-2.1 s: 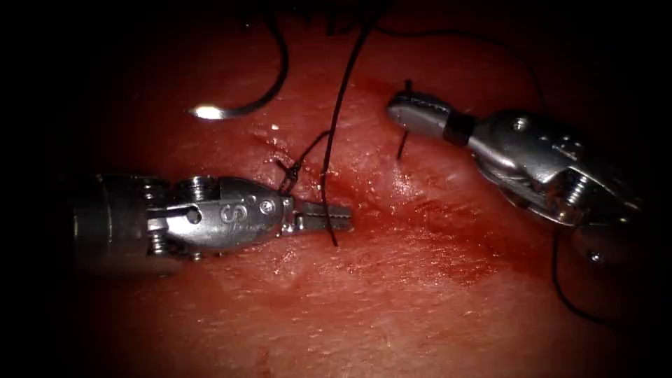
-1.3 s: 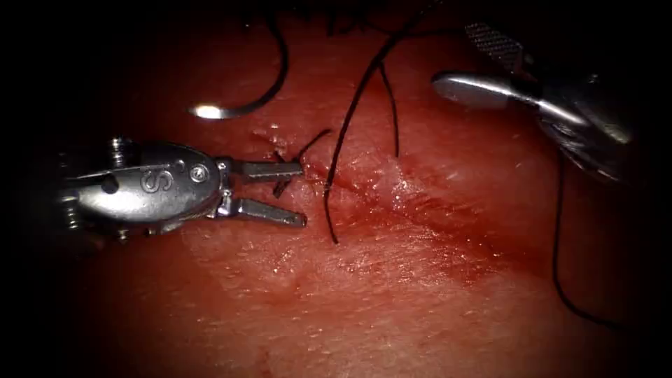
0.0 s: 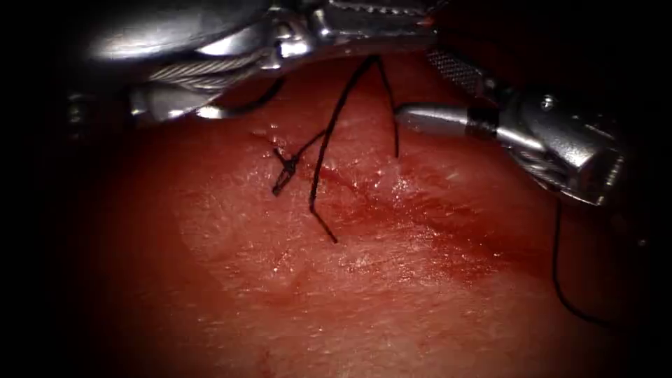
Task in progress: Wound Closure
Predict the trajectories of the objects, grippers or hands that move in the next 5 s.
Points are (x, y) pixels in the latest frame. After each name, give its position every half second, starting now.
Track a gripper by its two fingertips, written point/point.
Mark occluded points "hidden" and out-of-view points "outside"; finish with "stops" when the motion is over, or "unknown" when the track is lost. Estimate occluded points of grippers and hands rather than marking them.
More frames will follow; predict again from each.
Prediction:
black suture thread: (349, 94) (278, 110) (269, 118) (272, 125) (275, 126) (278, 126) (281, 126) (289, 184) (341, 154) (362, 110) (357, 113)
left gripper: (433, 15)/(435, 38) (315, 51)/(322, 71) (289, 79)/(296, 98) (288, 94)/(294, 114) (311, 82)/(318, 102) (341, 63)/(347, 82) (370, 45)/(376, 63) (196, 11)/(198, 26) (167, 99)/(170, 117) (180, 48)/(186, 65) (199, 82)/(206, 98)
right gripper: (428, 54)/(396, 111) (380, 78)/(347, 162) (305, 110)/(265, 194) (236, 136)/(186, 202) (221, 161)/(181, 210) (218, 185)/(195, 217) (216, 209)/(208, 224) (278, 208)/(274, 223) (372, 169)/(368, 184) (421, 88)/(416, 193) (365, 99)/(360, 171)

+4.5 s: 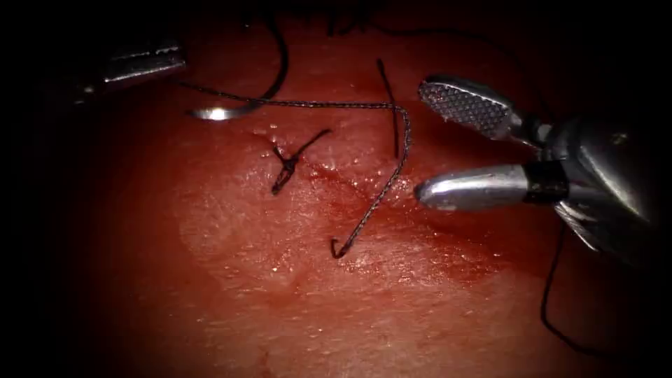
black suture thread: (362, 110) (357, 113) (351, 116) (357, 131) (355, 155) (320, 152) (320, 150) (328, 147) (342, 133) (353, 121) (357, 122)
left gripper: (180, 48)/(186, 65) (199, 82)/(206, 98) (219, 116)/(226, 131) (248, 172)/(254, 188) (288, 163)/(294, 181) (313, 58)/(317, 76) (332, 67)/(333, 83) (312, 104)/(312, 119) (287, 158)/(286, 174) (296, 196)/(296, 212) (325, 182)/(326, 198)
right gripper: (421, 88)/(416, 193) (365, 99)/(360, 171) (309, 110)/(305, 149) (268, 105)/(254, 133) (268, 107)/(237, 170) (255, 153)/(231, 226) (232, 165)/(222, 249) (241, 140)/(232, 222) (274, 114)/(261, 179) (308, 109)/(289, 159) (344, 93)/(308, 142)

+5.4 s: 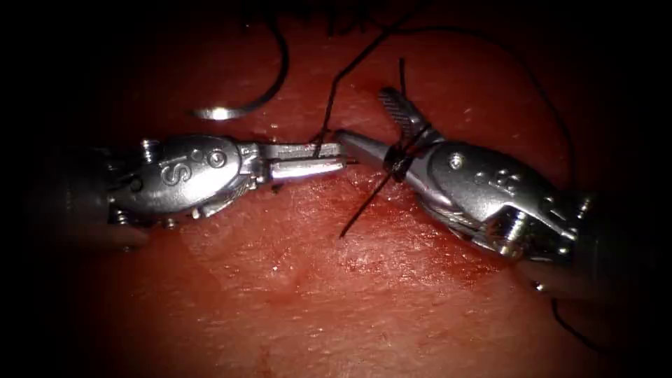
black suture thread: (365, 126) (382, 131) (384, 126) (383, 126) (375, 134) (374, 134) (376, 132) (371, 148) (373, 152) stops
left gripper: (342, 149)/(344, 164) (373, 139)/(375, 153) (380, 129)/(382, 144) (377, 125)/(380, 139) (368, 53)/(370, 66) outside outside outside outside outside outside
right gripper: (382, 91)/(336, 135) (417, 90)/(370, 130) (419, 81)/(370, 108) (411, 83)/(397, 93) (383, 101)/(373, 106) (373, 131)/(361, 135) (367, 165)/(355, 167) (342, 224)/(328, 228) (333, 236)/(320, 239) (329, 239)/(316, 242) (327, 239)/(313, 243)

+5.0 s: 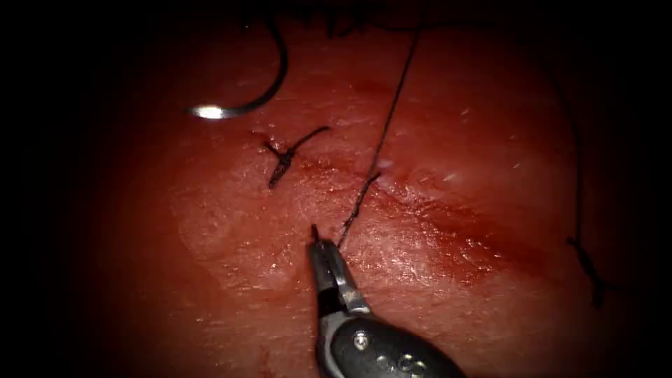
black suture thread: (378, 152) (372, 170) (367, 183) (366, 179) (365, 175) (349, 167) (326, 162) (326, 231) (319, 187) (306, 147) (318, 145)
left gripper: outside outside outside outside (328, 71)/(331, 93) (304, 131)/(306, 154) (267, 231)/(268, 254) (270, 319)/(272, 340) (237, 301)/(240, 322) (219, 241)/(223, 259) (229, 187)/(234, 202)
right gripper: (327, 239)/(313, 243) (312, 259)/(268, 287) (303, 270)/(240, 315) (317, 247)/(278, 278) (331, 224)/(316, 241) (299, 190)/(295, 202) (238, 150)/(233, 161) (162, 105)/(159, 116) (178, 74)/(174, 85) (201, 83)/(196, 95) (224, 123)/(220, 136)

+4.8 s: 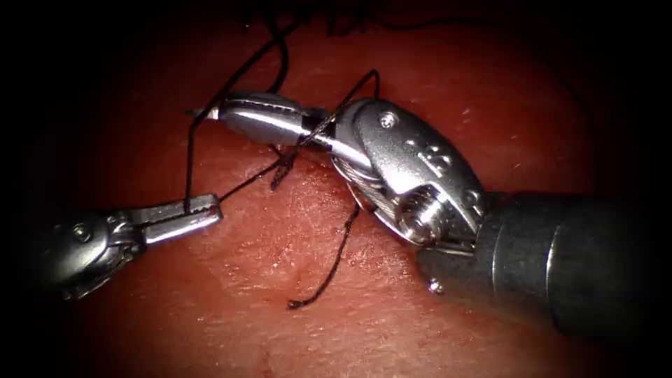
black suture thread: (299, 147) (346, 143) (366, 146) (359, 147) (344, 164) (341, 171) (344, 178) (352, 231) (355, 276) (347, 271) (338, 264)
left gripper: (216, 200)/(222, 215) (248, 167)/(251, 183) (266, 152)/(270, 168) (279, 144)/(282, 161) (279, 144)/(281, 160) (269, 163)/(271, 177) (258, 187)/(260, 202) outside outside outside outside
right gripper: (216, 100)/(211, 112) (235, 158)/(233, 171) (258, 186)/(259, 200) (263, 203)/(285, 247) (270, 259)/(307, 313) (274, 286)/(303, 328) (278, 304)/(292, 324) (303, 270)/(311, 281) (328, 227)/(335, 241) (348, 206)/(355, 219) (372, 181)/(379, 193)

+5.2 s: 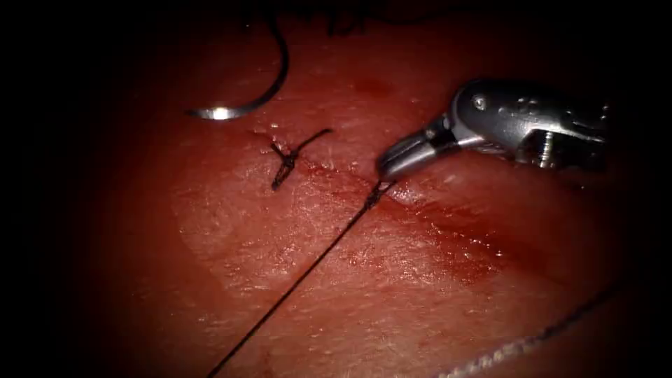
black suture thread: (331, 257) (326, 257) (326, 257) (339, 240) (358, 228) (389, 193) (409, 168) (406, 168) (404, 168) (403, 166) (399, 158)
left gripper: outside outside outside outside (228, 255)/(228, 282) (298, 147)/(298, 171) (353, 82)/(353, 103) (359, 125)/(359, 142) (363, 164)/(363, 177) (358, 181)/(358, 195) (360, 171)/(361, 185)
right gripper: (378, 166)/(385, 178) (371, 162)/(377, 175) (371, 153)/(377, 166) (447, 101)/(454, 160) (526, 89)/(522, 166) (433, 119)/(420, 197) (358, 139)/(341, 204) (374, 130)/(362, 167) (392, 128)/(378, 140) (415, 147)/(375, 156) (418, 161)/(373, 161)

